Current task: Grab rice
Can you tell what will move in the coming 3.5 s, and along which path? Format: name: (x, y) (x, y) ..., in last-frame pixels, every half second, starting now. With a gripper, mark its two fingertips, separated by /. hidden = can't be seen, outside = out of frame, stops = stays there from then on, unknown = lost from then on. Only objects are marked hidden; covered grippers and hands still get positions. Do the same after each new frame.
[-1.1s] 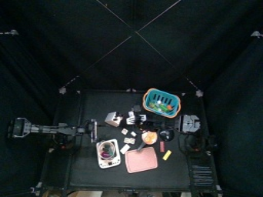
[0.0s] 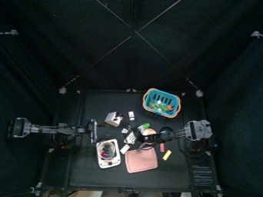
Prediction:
robot's right gripper: (123, 133)/(129, 127) (124, 152)/(126, 144) (124, 155)/(124, 145) (123, 155)/(122, 145) (123, 155)/(123, 146) (124, 154)/(123, 145) (123, 152)/(123, 144) (123, 151)/(123, 144)

